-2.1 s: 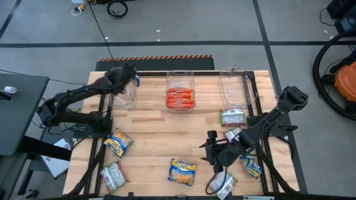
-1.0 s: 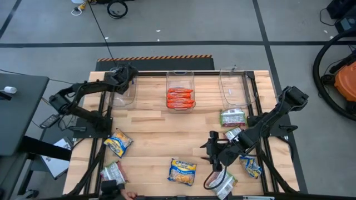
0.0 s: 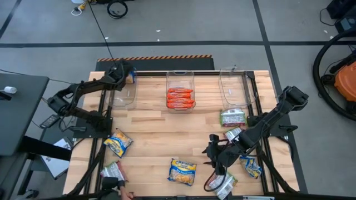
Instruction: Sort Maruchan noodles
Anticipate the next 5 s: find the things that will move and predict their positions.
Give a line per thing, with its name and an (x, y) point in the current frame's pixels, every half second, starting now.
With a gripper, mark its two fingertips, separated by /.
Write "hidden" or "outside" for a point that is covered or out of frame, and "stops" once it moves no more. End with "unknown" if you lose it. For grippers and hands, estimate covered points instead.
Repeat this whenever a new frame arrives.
blue and yellow Maruchan noodle packet: (182, 172) (182, 172) (182, 172) (182, 172) (182, 173) (185, 176) (176, 154) (159, 122) (164, 135) (166, 130) (168, 126)
robot's left gripper: (120, 71)/(122, 67) (120, 65)/(122, 61) (154, 108)/(156, 112) (165, 147)/(167, 153) (173, 160)/(176, 165) (179, 164)/(180, 167) (173, 147)/(173, 147) (158, 126)/(158, 126) (157, 143)/(157, 146) (161, 132)/(162, 138) (157, 124)/(159, 130)

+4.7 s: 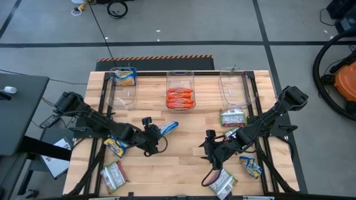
blue and yellow Maruchan noodle packet: (167, 128) (169, 124) (169, 124) (169, 124) (169, 122) hidden hidden hidden hidden (117, 93) (121, 98)
robot's left gripper: (160, 130)/(162, 136) (157, 121)/(159, 127) (163, 130)/(163, 137) (165, 124)/(165, 131) (167, 125)/(165, 131) (167, 129)/(167, 130) (154, 134)/(154, 135) (136, 112)/(136, 112) (120, 93)/(120, 94) (116, 93)/(116, 93) (122, 99)/(122, 100)
robot's right gripper: (201, 157)/(199, 147) (201, 158)/(199, 147) (200, 157)/(199, 146) (200, 157)/(199, 146) (200, 157)/(199, 146) (201, 157)/(199, 146) (201, 157)/(199, 147) (199, 155)/(198, 145) (196, 151)/(195, 141) stops

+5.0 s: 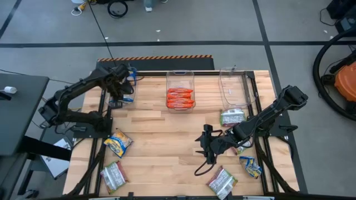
blue and yellow Maruchan noodle packet: (121, 98) (121, 99) (121, 99) (120, 101) (121, 94) (123, 87) (124, 81) stops
robot's left gripper: (122, 99)/(122, 100) (122, 100)/(122, 100) (120, 100)/(120, 100) (121, 103)/(121, 104) (118, 103)/(118, 103) (123, 93)/(123, 93) (122, 79)/(122, 79) (124, 72)/(125, 73) (125, 73)/(126, 74) (123, 72)/(125, 75) (127, 90)/(130, 95)
robot's right gripper: (196, 152)/(195, 141) (195, 149)/(194, 139) (194, 147)/(194, 137) stops

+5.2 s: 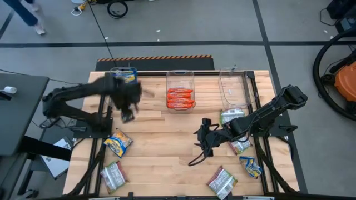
blue and yellow Maruchan noodle packet: (118, 143) (118, 143) (119, 143) (119, 143) (123, 144) (142, 147) (154, 149) (156, 147) (154, 135) (141, 116) (129, 96)
robot's left gripper: (127, 110)/(130, 116) (112, 151)/(117, 156) (114, 151)/(121, 152) (104, 147)/(112, 148) (107, 137)/(114, 137) (143, 141)/(148, 143) (138, 150)/(143, 150) (147, 153)/(152, 152) (154, 142)/(154, 142) (150, 121)/(150, 121) (123, 87)/(123, 88)
robot's right gripper: (194, 144)/(194, 134) (196, 144)/(196, 134) (200, 153)/(199, 143) (204, 160)/(202, 150) (205, 163)/(203, 153) (204, 162)/(202, 151) (204, 163)/(202, 152) (203, 161)/(200, 151) (203, 162)/(201, 152) (203, 163)/(200, 152) (199, 157)/(198, 147)

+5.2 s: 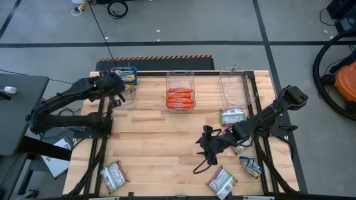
green and red snack packet: (222, 183) (222, 183) (222, 183) (222, 183) (222, 183) (222, 183) (222, 183) (222, 183) (222, 183) (220, 184) (215, 186)
robot's left gripper: (118, 87)/(118, 87) (123, 86)/(123, 87) (125, 87)/(125, 88) (123, 82)/(123, 86) (125, 81)/(128, 86) (149, 120)/(148, 125) (153, 143)/(151, 150) (154, 148)/(153, 154) (155, 147)/(154, 153) (157, 146)/(156, 152) (172, 143)/(172, 152)
robot's right gripper: (197, 154)/(196, 143) (196, 153)/(195, 143) (196, 152)/(195, 142) (196, 153)/(195, 142) (195, 149)/(194, 138) (238, 164)/(241, 155) (254, 169)/(260, 162) (252, 172)/(257, 165) (243, 176)/(246, 171) (224, 166)/(224, 166) (192, 145)/(192, 144)

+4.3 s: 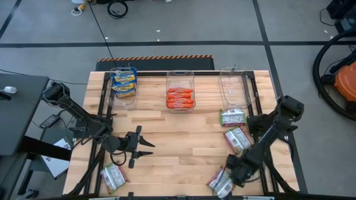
blue and yellow Maruchan noodle packet: hidden hidden hidden (190, 147) (189, 142) (187, 144) (184, 143) (182, 144) stops
green and red snack packet: (222, 183) (217, 185) (212, 187) (209, 188) stops
robot's left gripper: (155, 147)/(154, 153) (165, 145)/(165, 152) (184, 141)/(183, 151) (187, 143)/(187, 148) (183, 138)/(183, 138) (181, 139)/(181, 139) (178, 141)/(178, 141) (175, 142)/(175, 142) (175, 142)/(175, 142) (174, 142)/(174, 142) (171, 142)/(172, 145)
robot's right gripper: (240, 174)/(242, 170) (196, 149)/(196, 148) (192, 146)/(192, 145) (193, 151)/(193, 149) (197, 150)/(197, 143) (193, 152)/(194, 145) (194, 147)/(194, 141) (193, 152)/(193, 147) (189, 150)/(189, 146) (194, 147)/(194, 147) (193, 147)/(193, 146)

